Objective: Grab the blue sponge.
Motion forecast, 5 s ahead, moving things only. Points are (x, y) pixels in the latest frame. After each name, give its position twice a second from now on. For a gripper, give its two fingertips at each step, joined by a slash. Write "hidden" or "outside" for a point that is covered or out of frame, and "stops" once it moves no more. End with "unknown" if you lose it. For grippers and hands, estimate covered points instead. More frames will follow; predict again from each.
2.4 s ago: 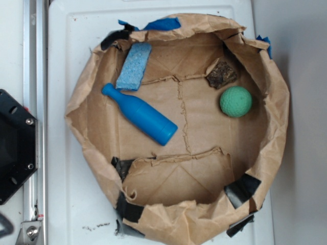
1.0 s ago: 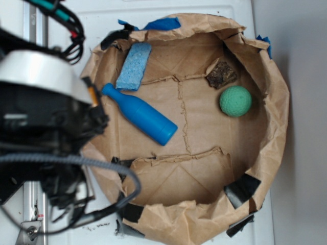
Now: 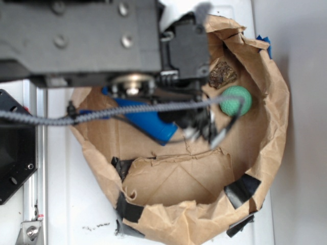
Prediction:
green dimpled ball: (236, 101) (236, 101) (236, 101) (236, 101) (234, 100) (231, 98) (228, 99) stops
robot's right gripper: (152, 91)/(193, 134) (152, 86)/(198, 123) (160, 101)/(201, 135) (165, 99)/(202, 131) (144, 76)/(181, 109) (131, 65)/(167, 98) (127, 71)/(163, 101) (131, 71)/(165, 100) (129, 62)/(165, 88) (129, 55)/(171, 76) (134, 51)/(175, 72)

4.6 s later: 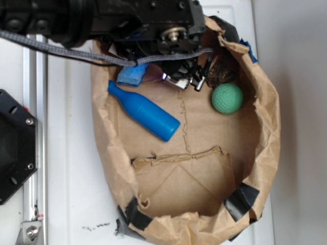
blue sponge: (136, 63) (135, 62) (135, 66) (133, 70) (131, 73) hidden hidden hidden hidden hidden (137, 61)
blue plastic bottle: (146, 112) (145, 112) (144, 114) (143, 115) (142, 114) (142, 112) (138, 126) (143, 119) (146, 116) stops
robot's right gripper: (130, 54)/(172, 75) (136, 51)/(176, 72) (131, 64)/(167, 89) (127, 68)/(162, 94) (125, 73)/(161, 100) (116, 83)/(155, 112) (116, 71)/(152, 98) (121, 74)/(155, 100) (123, 78)/(157, 104) (124, 73)/(162, 101) (133, 62)/(170, 89)

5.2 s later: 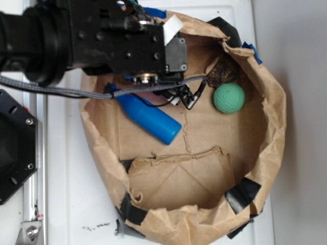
robot's right gripper: (135, 61)/(172, 87) (130, 61)/(165, 87) (121, 57)/(158, 82) (123, 65)/(157, 92) (126, 70)/(158, 97) (135, 76)/(151, 90) (137, 81)/(146, 88) (142, 83)/(153, 92) (140, 70)/(168, 90) (133, 54)/(171, 79) (132, 49)/(175, 64)

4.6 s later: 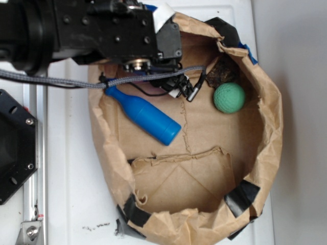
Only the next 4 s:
blue sponge: (143, 59) hidden hidden hidden hidden hidden (163, 87) (166, 90) (169, 95)
robot's right gripper: (134, 52)/(172, 76) (132, 50)/(175, 64) (137, 52)/(179, 67) (137, 60)/(177, 76) (139, 64)/(173, 79) (141, 65)/(168, 77) (142, 77)/(166, 97) (143, 106)/(160, 139) (148, 91)/(169, 128)

